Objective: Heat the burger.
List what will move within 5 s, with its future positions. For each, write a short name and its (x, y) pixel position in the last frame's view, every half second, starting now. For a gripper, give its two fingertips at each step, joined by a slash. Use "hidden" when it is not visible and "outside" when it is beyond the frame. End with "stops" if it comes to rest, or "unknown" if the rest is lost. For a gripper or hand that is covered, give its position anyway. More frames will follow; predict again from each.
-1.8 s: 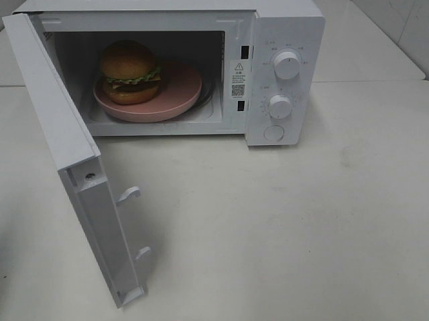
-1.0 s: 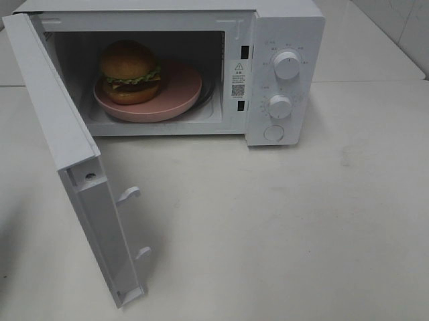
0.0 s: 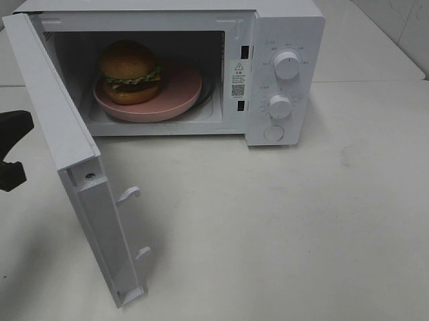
white microwave door: (72, 152) (96, 141) (122, 120) (138, 99) (141, 88) (141, 82) stops
left gripper: (29, 115)/(32, 124) (66, 121)/(70, 128) (108, 94)/(113, 99) (140, 68)/(146, 70) (166, 56)/(173, 57) (183, 49)/(191, 51) (192, 60)/(200, 62) (201, 74)/(206, 78) (209, 89)/(213, 94) (200, 136)/(205, 139) (136, 165)/(143, 158)

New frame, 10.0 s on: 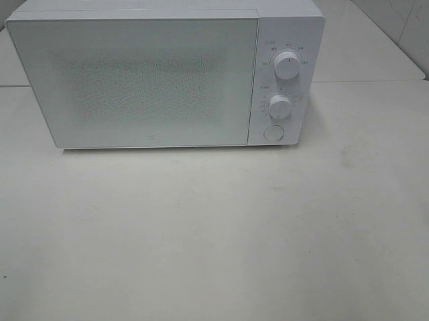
right gripper: outside outside (413, 29)/(428, 20) (397, 42)/(425, 36) (375, 69)/(410, 70) (332, 90)/(374, 94) (292, 106)/(337, 111) (270, 109)/(311, 113) (262, 104)/(302, 107) (259, 102)/(298, 104) (258, 102)/(297, 104)

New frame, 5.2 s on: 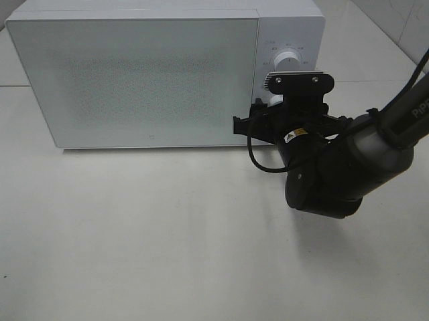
right gripper: (258, 102)/(296, 104) (267, 103)/(291, 105) (268, 102)/(290, 107) (270, 99)/(290, 109) (274, 96)/(285, 114) (278, 94)/(280, 117) (280, 94)/(277, 117) (280, 94)/(275, 119) (277, 92)/(272, 123) (270, 87)/(269, 129) (264, 96)/(277, 131)

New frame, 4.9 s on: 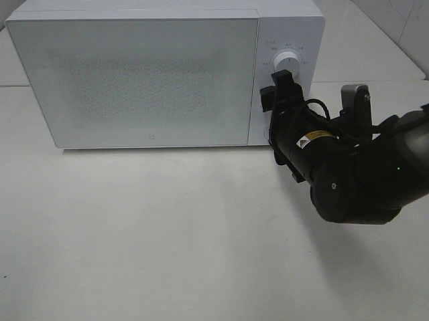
right gripper: (265, 94)/(273, 134) (266, 111)/(291, 124) (289, 152)/(305, 123) (318, 167)/(337, 135) (383, 165)/(413, 139) outside outside outside outside outside outside

